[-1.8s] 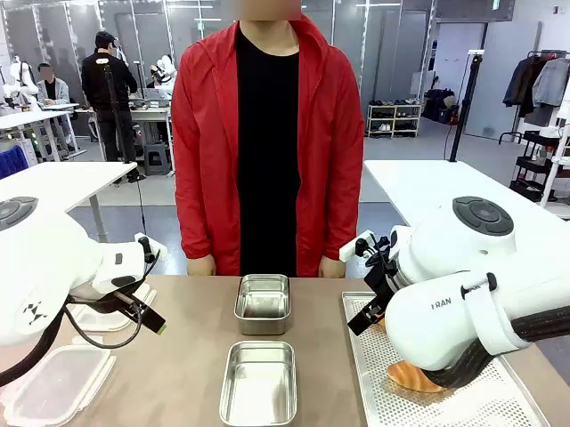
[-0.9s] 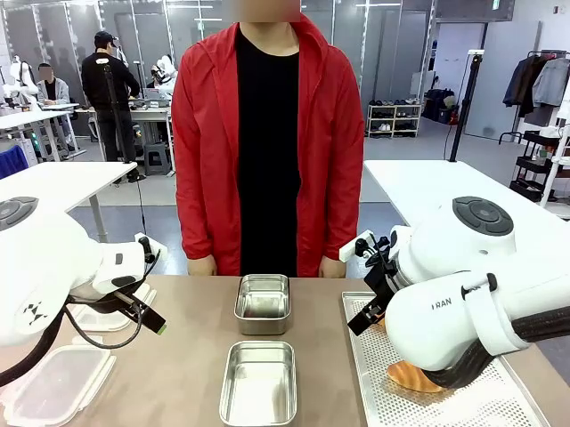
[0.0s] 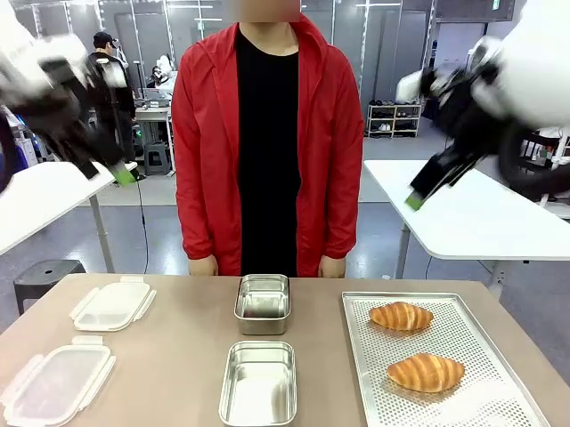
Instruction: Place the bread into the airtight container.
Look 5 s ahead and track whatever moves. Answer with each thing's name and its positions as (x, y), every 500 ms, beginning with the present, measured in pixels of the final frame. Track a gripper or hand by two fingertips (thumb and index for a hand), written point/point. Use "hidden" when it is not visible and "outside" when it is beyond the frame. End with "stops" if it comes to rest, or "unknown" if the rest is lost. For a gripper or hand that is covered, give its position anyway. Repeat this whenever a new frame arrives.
robot's left gripper: (126, 182)/(97, 176) (24, 87)/(10, 94) outside stops
robot's right gripper: (446, 184)/(412, 204) (565, 146)/(540, 168) outside outside (554, 166)/(549, 198) (486, 223)/(489, 257) (439, 280)/(451, 317) (421, 310)/(436, 346) (421, 331)/(436, 367) (416, 347)/(429, 382) (416, 364)/(425, 387)

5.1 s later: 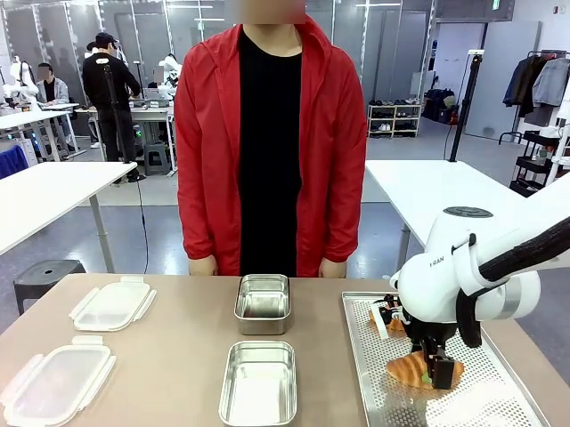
large croissant: (425, 370) (426, 355) (413, 315) (368, 315) (300, 339) (282, 346) (274, 357) (265, 370) (261, 379) (258, 386) (255, 393)
robot's right gripper: (417, 365)/(424, 386) (419, 353)/(426, 371) (409, 301)/(413, 318) (363, 302)/(361, 319) (289, 331)/(278, 348) (279, 335)/(268, 353) (270, 325)/(253, 337) (272, 354)/(248, 355) (277, 365)/(236, 366) stops

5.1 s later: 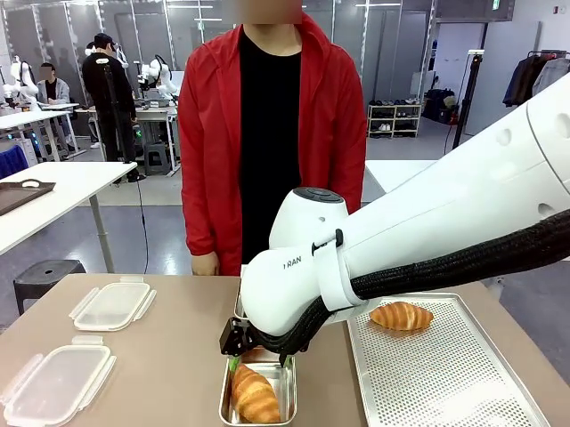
large clear plastic lid: (59, 384) (59, 384) (59, 384) (59, 384) (59, 384) (59, 384) (129, 357) (206, 336) (244, 368) (258, 382) (258, 382)
hand on the left: (217, 275)/(210, 283) (219, 275)/(212, 283) (220, 274)/(213, 283) (224, 273)/(217, 282) (232, 265)/(225, 273) (149, 322)/(131, 327) (146, 312)/(128, 323) (174, 297)/(158, 315) (214, 347)/(200, 366) (232, 381)/(220, 395) (247, 418)/(221, 422)
hand on the right: (322, 278)/(329, 287) (323, 278)/(331, 287) (325, 278)/(332, 287) (327, 278)/(334, 287) (324, 276)/(330, 286) (305, 272)/(301, 284) (298, 294)/(292, 322) (295, 325)/(292, 365) (292, 360)/(300, 388) (283, 375)/(291, 391) (251, 358)/(255, 371)
robot's right gripper: (280, 366)/(234, 366) (280, 366)/(234, 366) (280, 366)/(234, 366) (312, 305)/(267, 310) (381, 247)/(346, 258) (406, 253)/(379, 263) (434, 227)/(407, 229) outside outside outside outside

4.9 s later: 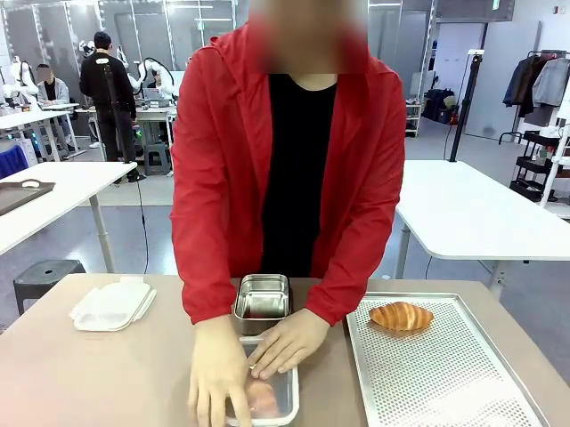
hand on the left: (246, 423)/(219, 425) (253, 394)/(231, 403) (225, 280)/(217, 287) (185, 275)/(178, 283) (258, 273)/(250, 281) (235, 270)/(229, 276) (242, 272)/(235, 278) (222, 270)/(217, 276) (212, 270)/(208, 277) stops
hand on the right: (248, 363)/(254, 375) (262, 336)/(262, 355) (352, 261)/(359, 267) (335, 242)/(338, 248) (293, 276)/(299, 281) (372, 270)/(377, 277) (352, 275)/(357, 282) (328, 276)/(334, 283) (310, 275)/(315, 281) stops
robot's right gripper: outside outside outside outside outside/(567, 206) (456, 224)/(459, 252) (419, 265)/(431, 293) (408, 288)/(420, 315) (397, 299)/(408, 325) (397, 298)/(408, 325) (404, 293)/(412, 320)

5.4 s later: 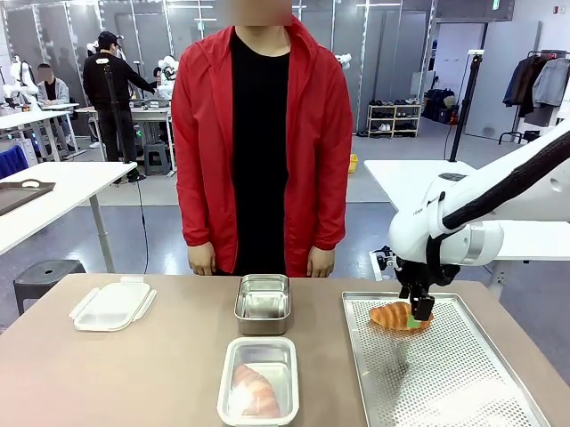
small croissant: (401, 316) (399, 306) (397, 296) (395, 286) (325, 279) (275, 291) (268, 292) stops
robot's right gripper: (404, 300)/(411, 326) (402, 309)/(406, 322) (404, 306)/(405, 314) (398, 285)/(398, 291) (325, 278)/(324, 284) (276, 288)/(275, 294) (271, 288)/(269, 295) (267, 288)/(262, 293) (272, 298)/(264, 300) (267, 293)/(258, 294) (278, 286)/(255, 290)

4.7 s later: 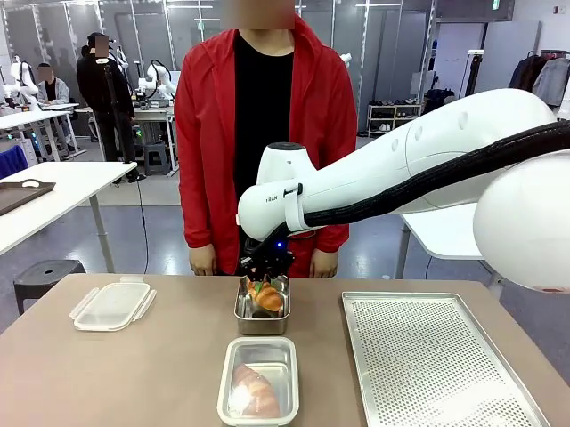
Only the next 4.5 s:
small croissant: (265, 294) (269, 294) (269, 301) stops
small clear plastic lid: (113, 305) (113, 305) (113, 305) (113, 305) (113, 305) (113, 305) (113, 305) (130, 297) (172, 278) (234, 284)
hand on the left: (215, 270)/(211, 278) (215, 270)/(212, 278) (216, 270)/(212, 278) (215, 270)/(212, 278) (215, 270)/(211, 278) (211, 269)/(207, 277) (191, 266)/(186, 273) (178, 258)/(171, 265) (177, 243)/(166, 253) (213, 264)/(200, 275)
hand on the right: (311, 275)/(316, 282) (312, 275)/(317, 282) (312, 275)/(317, 282) (311, 275)/(317, 282) (311, 275)/(316, 281) (307, 274)/(312, 280) (294, 270)/(299, 276) (278, 262)/(280, 270) (257, 248)/(254, 260) (273, 265)/(279, 276)
robot's right gripper: (271, 288)/(255, 291) (280, 286)/(254, 291) (290, 285)/(257, 290) (287, 286)/(254, 291) (287, 286)/(254, 291) (287, 280)/(254, 286) (315, 210)/(279, 217) (429, 160)/(394, 165) (558, 116)/(524, 107) (565, 107)/(534, 90)

